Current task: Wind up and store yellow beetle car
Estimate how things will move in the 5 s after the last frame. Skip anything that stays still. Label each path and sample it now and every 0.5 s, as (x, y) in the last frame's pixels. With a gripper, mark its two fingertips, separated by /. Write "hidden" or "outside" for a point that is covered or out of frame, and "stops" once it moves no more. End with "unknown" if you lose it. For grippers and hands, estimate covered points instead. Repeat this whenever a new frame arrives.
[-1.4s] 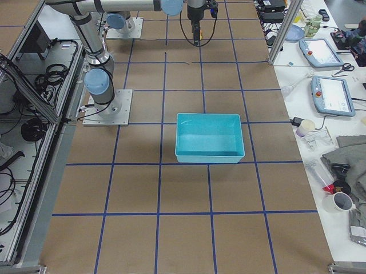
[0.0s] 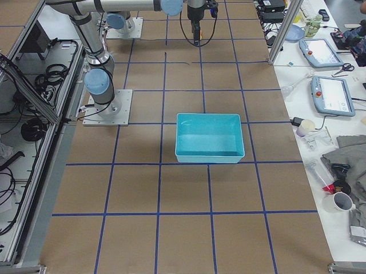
robot's left gripper: outside outside outside outside outside outside/(199, 1) (204, 1)/(199, 7) (206, 18)/(198, 23) (205, 26)/(194, 28) (203, 29)/(193, 30) (203, 31)/(192, 31)

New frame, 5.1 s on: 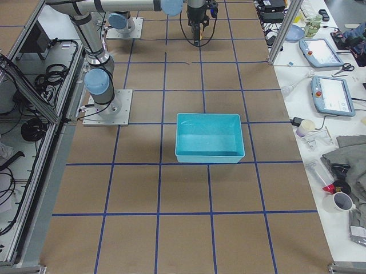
yellow beetle toy car: (199, 35) (199, 35) (199, 35) (199, 32) (198, 29) (198, 27) (198, 28) (202, 59) (206, 89) (209, 111) (209, 111)
robot's left gripper: (203, 32)/(192, 32) (203, 33)/(193, 33) (201, 34)/(196, 34) (201, 31)/(196, 31) (200, 26)/(195, 26) (199, 23)/(194, 23) (201, 21)/(194, 21) (202, 18)/(195, 19) (202, 13)/(194, 15) (198, 2)/(192, 6) outside/(193, 1)

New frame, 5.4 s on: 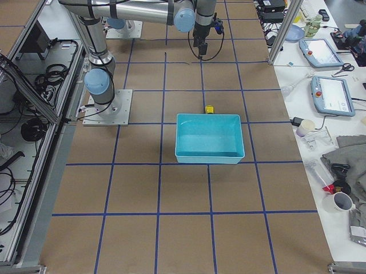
yellow beetle toy car: (209, 111) (209, 111) (209, 111) (209, 111) (209, 111) (209, 111) (211, 109) (218, 103) (220, 110) (216, 130) (208, 142)
robot's right gripper: (195, 48)/(200, 59) (197, 64)/(208, 72) (199, 83)/(214, 87) (205, 103)/(221, 104) (205, 110)/(220, 110) (204, 112)/(215, 112) (208, 110)/(215, 110) (217, 100)/(225, 99) (216, 104)/(224, 103) (210, 129)/(219, 128) (202, 141)/(210, 141)

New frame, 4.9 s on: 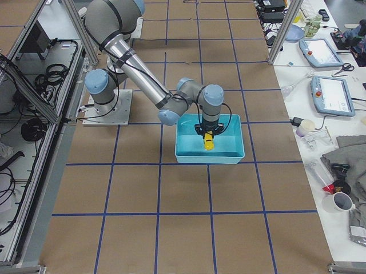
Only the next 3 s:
robot's right gripper: (204, 139)/(212, 139) (200, 140)/(212, 140) (199, 116)/(216, 118) (203, 79)/(220, 85) (202, 54)/(215, 63) (201, 39)/(208, 50) (201, 36)/(204, 47)

